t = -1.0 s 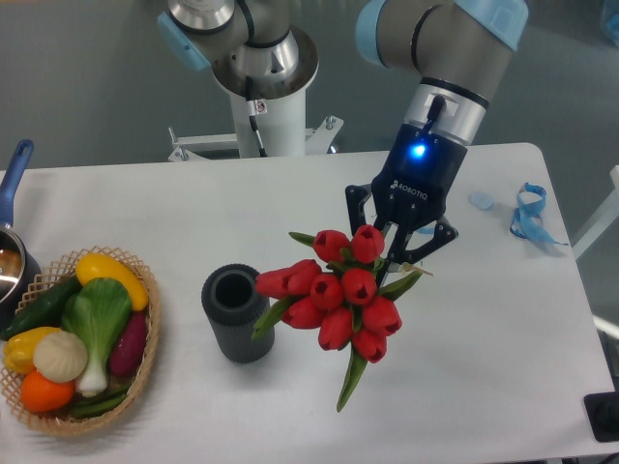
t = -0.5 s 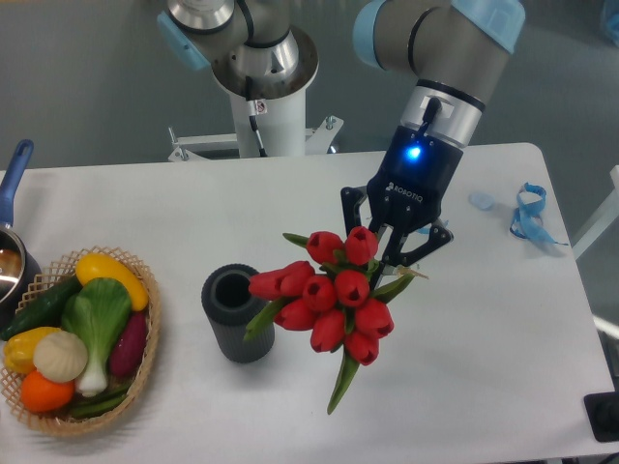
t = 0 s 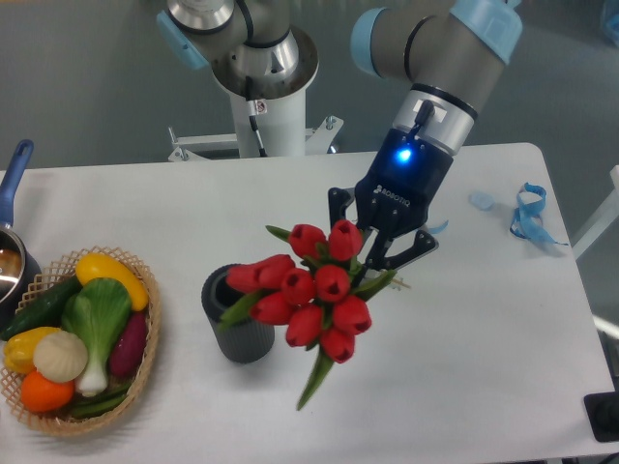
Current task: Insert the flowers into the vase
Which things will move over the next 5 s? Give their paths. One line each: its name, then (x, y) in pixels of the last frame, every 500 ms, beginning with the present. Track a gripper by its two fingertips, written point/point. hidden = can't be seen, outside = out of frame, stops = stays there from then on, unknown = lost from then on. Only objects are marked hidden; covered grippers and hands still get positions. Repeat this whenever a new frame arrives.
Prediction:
red tulip bouquet: (313, 294) (234, 251) (177, 227) (156, 231) (168, 255) (189, 282) (204, 288) (226, 290) (231, 292) stops
gripper: (350, 291)/(344, 288) (260, 281)/(256, 276) (199, 256)/(196, 252) (183, 256)/(179, 251) (191, 270)/(187, 264) (206, 295)/(202, 288) (218, 298)/(211, 288) (241, 312)/(213, 274) (276, 311)/(238, 266) (361, 293)/(315, 258) (488, 200)/(430, 188)

